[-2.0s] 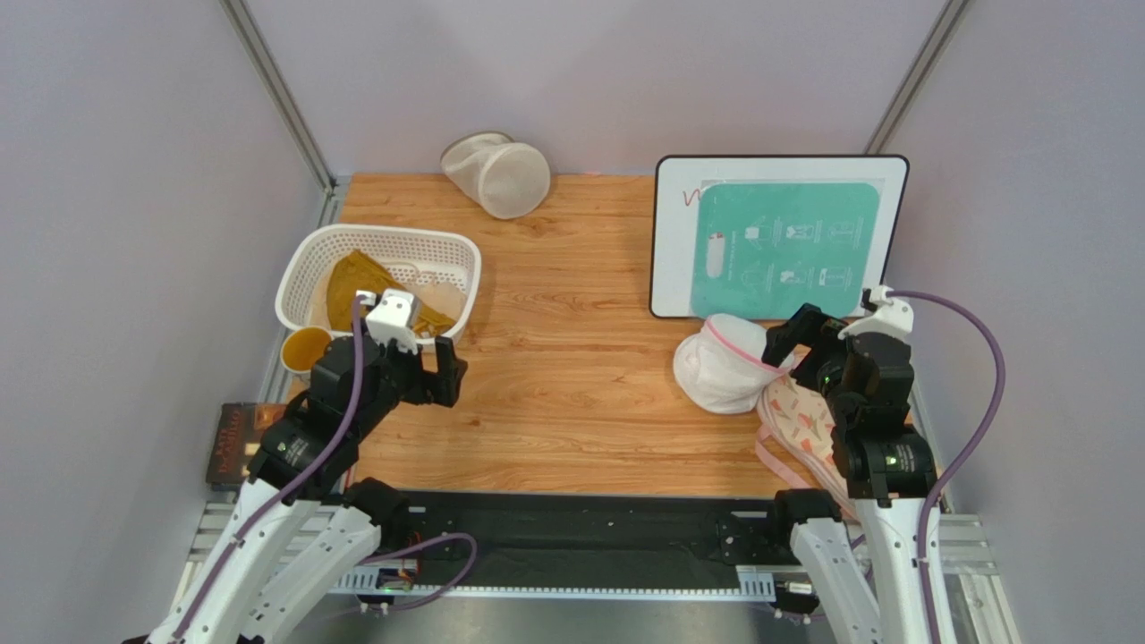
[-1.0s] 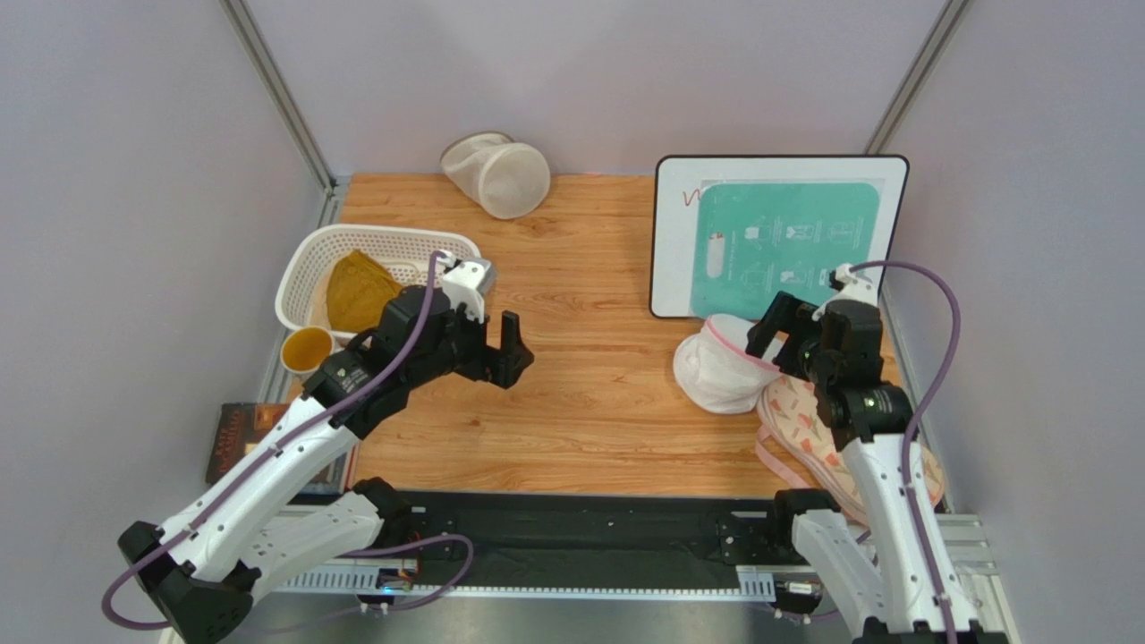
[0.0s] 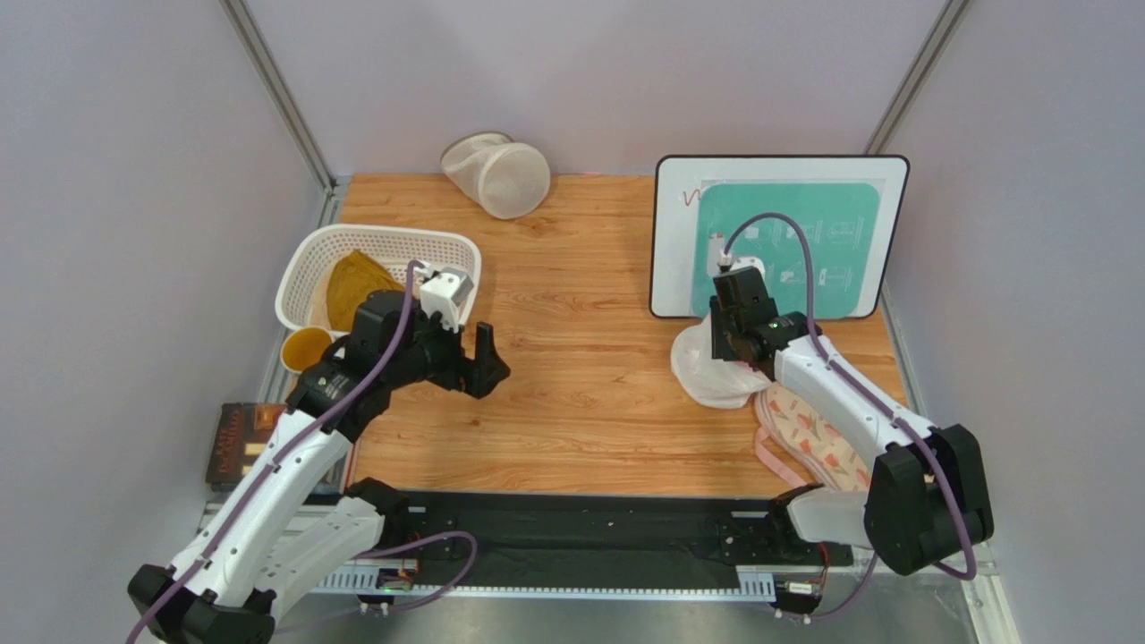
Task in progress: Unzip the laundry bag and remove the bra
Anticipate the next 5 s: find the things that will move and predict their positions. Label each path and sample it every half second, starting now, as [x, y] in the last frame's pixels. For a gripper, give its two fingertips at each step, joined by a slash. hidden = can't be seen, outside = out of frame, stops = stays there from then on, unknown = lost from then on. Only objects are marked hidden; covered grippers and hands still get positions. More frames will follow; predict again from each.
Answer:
white mesh laundry bag with pink zipper: [719, 361] [664, 352] [599, 374] [598, 374] [598, 374] [598, 374] [598, 369] [564, 375] [569, 383] [570, 386] [559, 381]
robot's left gripper: [466, 352]/[508, 370] [463, 354]/[505, 370] [473, 385]/[515, 399] [504, 396]/[545, 407] [572, 361]/[617, 365] [578, 363]/[621, 366] [599, 360]/[599, 360] [559, 364]/[559, 364] [574, 371]/[574, 371] [555, 380]/[555, 380] [546, 376]/[546, 376]
robot's right gripper: [722, 345]/[738, 345] [681, 336]/[681, 336] [600, 369]/[605, 368] [610, 343]/[663, 338] [698, 350]/[749, 362] [695, 368]/[745, 378] [688, 382]/[736, 391] [643, 389]/[679, 396] [625, 389]/[653, 397] [615, 395]/[645, 404] [593, 389]/[620, 397]

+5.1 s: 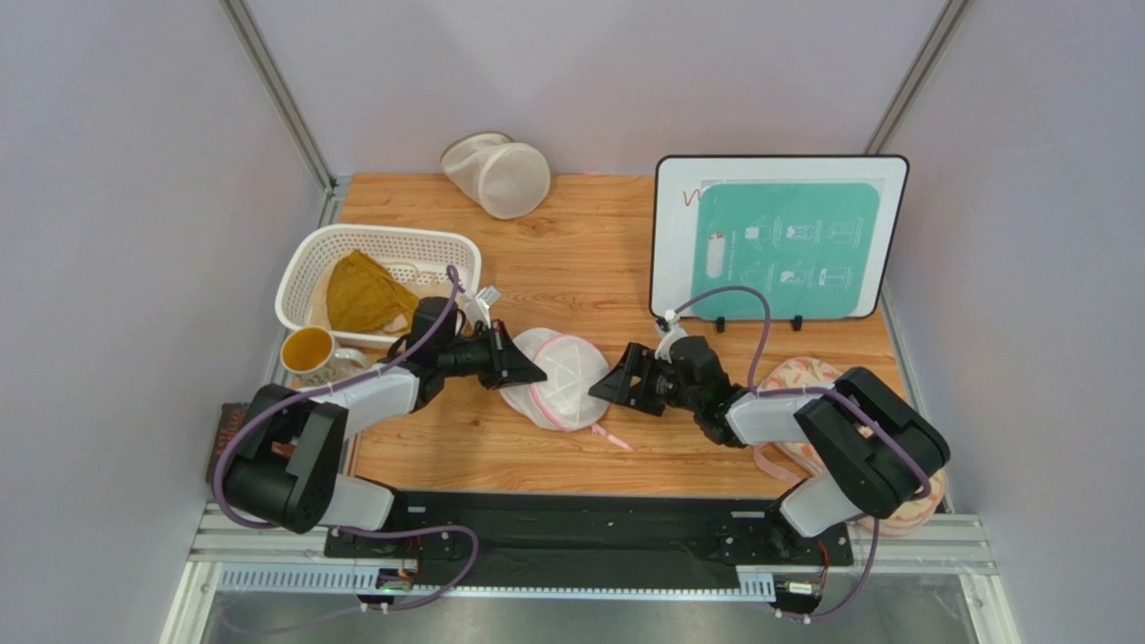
white mesh laundry bag with pink zipper: [555, 379] [544, 377] [532, 370] [530, 368] [531, 365] [533, 361] [537, 370] [570, 419] stops
robot's left gripper: [545, 376]/[545, 376] [535, 379]/[535, 379] [488, 375]/[525, 370] [506, 357]/[551, 381] [539, 368]/[566, 411] [539, 377]/[553, 402] [545, 382]/[545, 382] [549, 406]/[549, 406] [548, 414]/[548, 414] stops
robot's right gripper: [589, 389]/[614, 396] [591, 390]/[591, 390] [605, 386]/[605, 386] [628, 383]/[634, 384] [637, 378]/[650, 380] [637, 381]/[651, 383] [634, 394]/[653, 394] [627, 406]/[647, 399] [612, 411]/[628, 402] [605, 405]/[619, 397] [605, 402]/[611, 398]

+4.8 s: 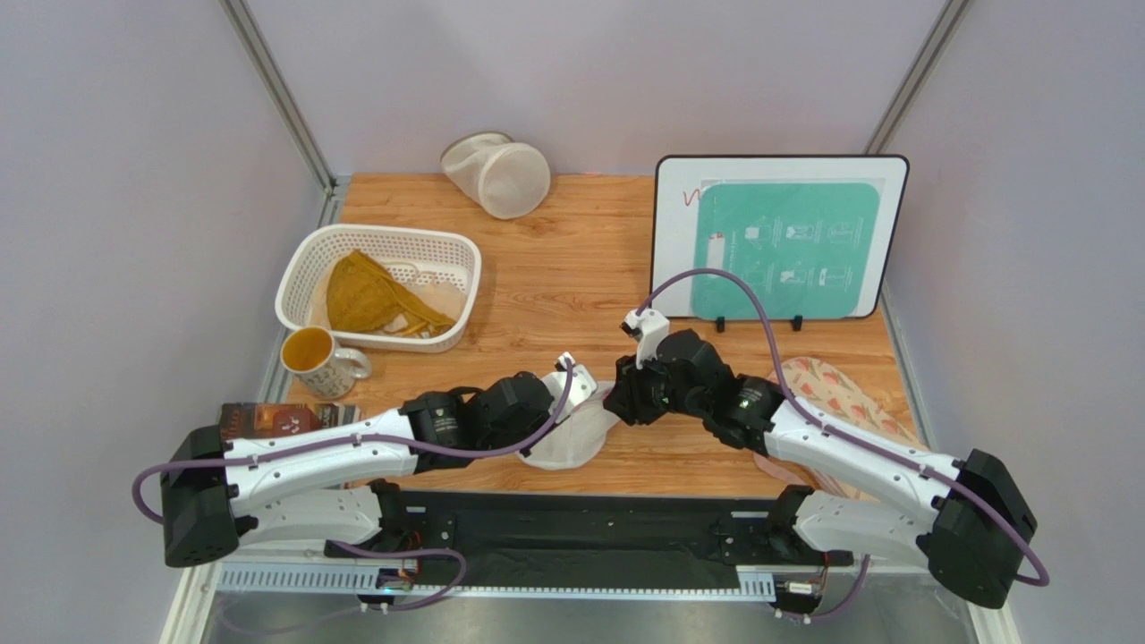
white mesh laundry bag with pink zipper: [565, 424] [565, 424] [564, 420] [564, 420] [564, 421] [567, 423] [568, 438] stops
robot's left gripper: [546, 417]/[546, 417] [545, 416]/[545, 416] [538, 409]/[538, 409] [514, 388]/[547, 426] [578, 371]/[607, 416] [593, 388]/[613, 419] [586, 402]/[586, 402] [552, 412]/[555, 416] [563, 380]/[592, 419] [585, 380]/[614, 419] [589, 390]/[617, 427]

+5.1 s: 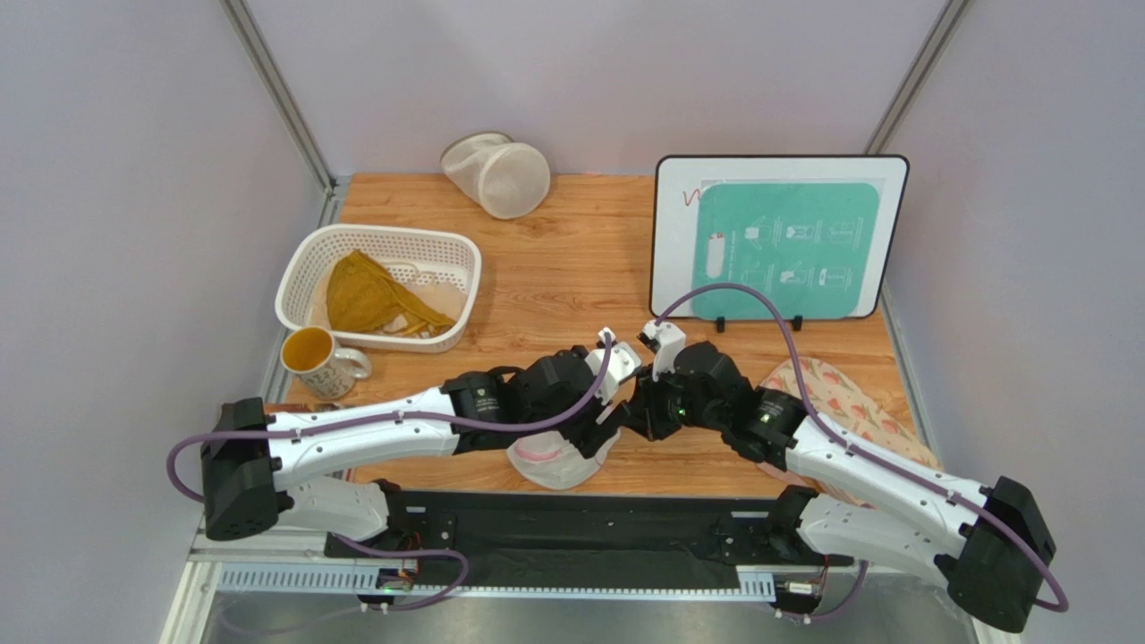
white mesh laundry bag with pink zipper: [560, 442] [567, 455] [570, 467] [583, 449] [594, 427] [594, 416] [594, 415] [595, 416] [596, 423] [594, 440] [593, 447]
robot's left gripper: [588, 395]/[616, 431] [601, 423]/[601, 423] [578, 426]/[578, 426] [569, 413]/[569, 414] [574, 373]/[598, 414] [604, 370]/[634, 416] [605, 381]/[637, 423] [616, 416]/[616, 416] [601, 424]/[601, 424] [580, 426]/[580, 426] [553, 415]/[572, 448]
robot's right gripper: [619, 419]/[619, 419] [621, 419]/[621, 419] [613, 417]/[613, 417] [612, 400]/[612, 400] [646, 384]/[646, 384] [642, 412]/[642, 412] [642, 412]/[642, 412] [641, 413]/[641, 413] [637, 412]/[637, 412] [626, 408]/[626, 408] [630, 404]/[630, 404]

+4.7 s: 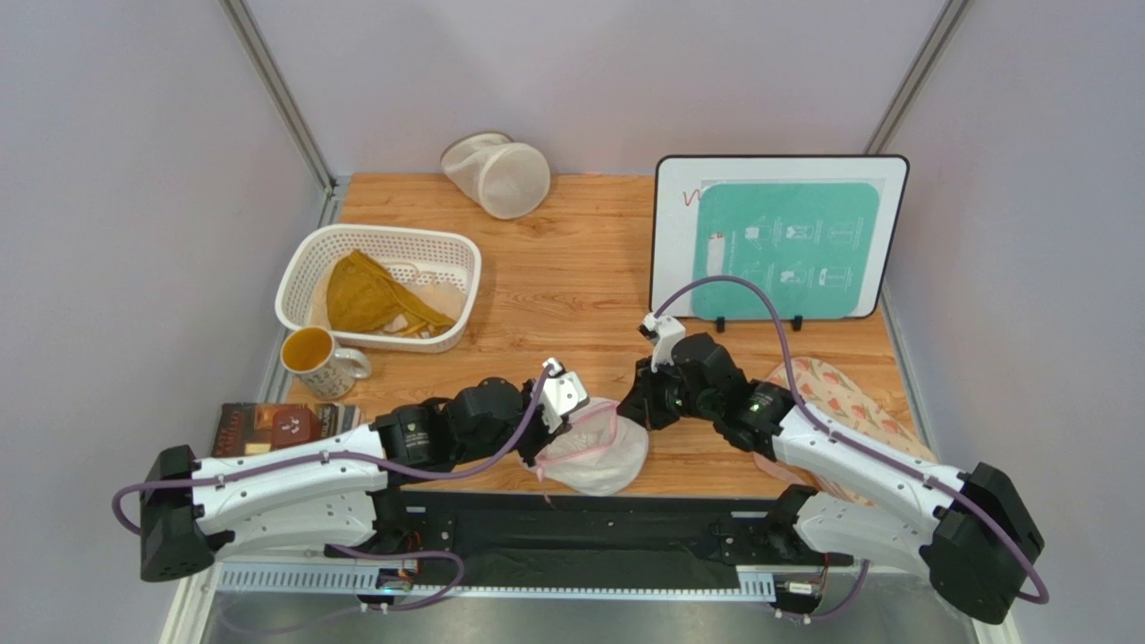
white mesh laundry bag with pink zipper: [592, 447] [593, 446] [595, 445] [599, 445] [603, 461] [606, 464] [607, 465] [608, 462] [608, 462] [608, 462] [624, 476]
robot's left gripper: [570, 426]/[571, 427] [567, 397]/[596, 443] [605, 392]/[634, 436] [617, 416]/[617, 416] [598, 423]/[598, 423] [577, 418]/[587, 440] [597, 381]/[625, 427] [602, 391]/[628, 435] [600, 391]/[624, 429] [609, 412]/[609, 412] [585, 416]/[585, 416]

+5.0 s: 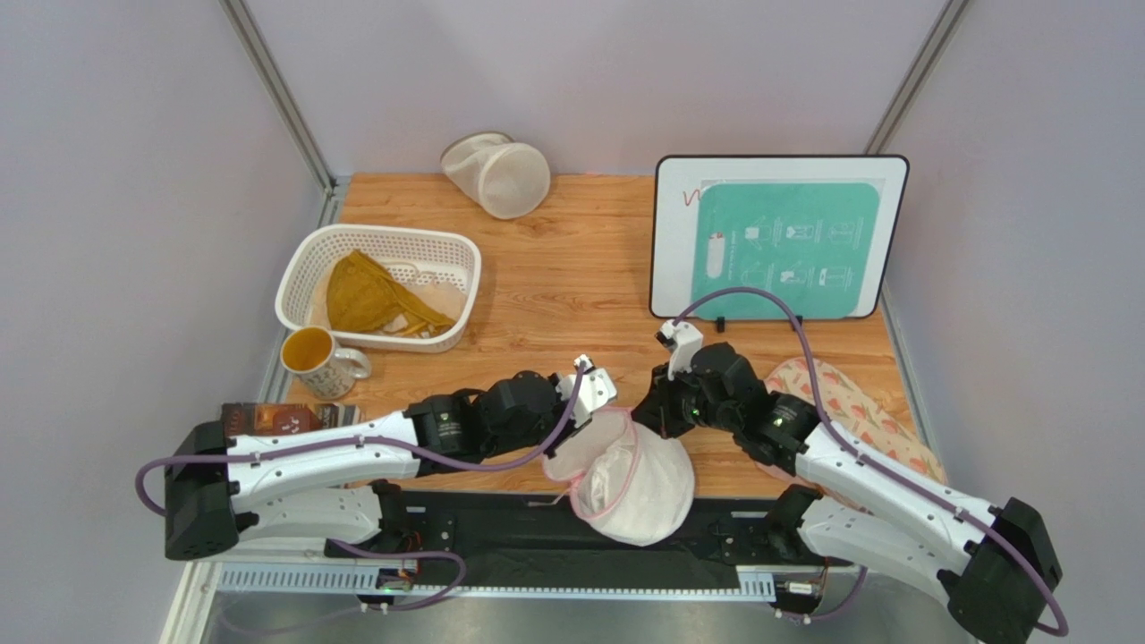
white mesh laundry bag with pink zipper: [624, 476] [621, 471] [610, 463] [596, 458] [592, 461] [589, 460] [584, 460] [577, 447] [564, 442] [568, 443] [574, 445]
robot's left gripper: [585, 416]/[585, 416] [577, 409]/[577, 409] [569, 397]/[569, 397] [573, 381]/[573, 381] [575, 390]/[575, 390] [576, 390]/[576, 390] [571, 391]/[571, 391] [574, 387]/[574, 387] [574, 377]/[574, 377] [563, 346]/[569, 359] [549, 307]/[585, 352]
robot's right gripper: [635, 414]/[635, 414] [630, 407]/[630, 407] [623, 403]/[623, 403] [621, 404]/[621, 404] [620, 409]/[620, 409] [621, 409]/[621, 409] [610, 409]/[610, 409] [616, 395]/[616, 395] [605, 404]/[605, 404] [625, 415]/[625, 415] [628, 414]/[628, 414]

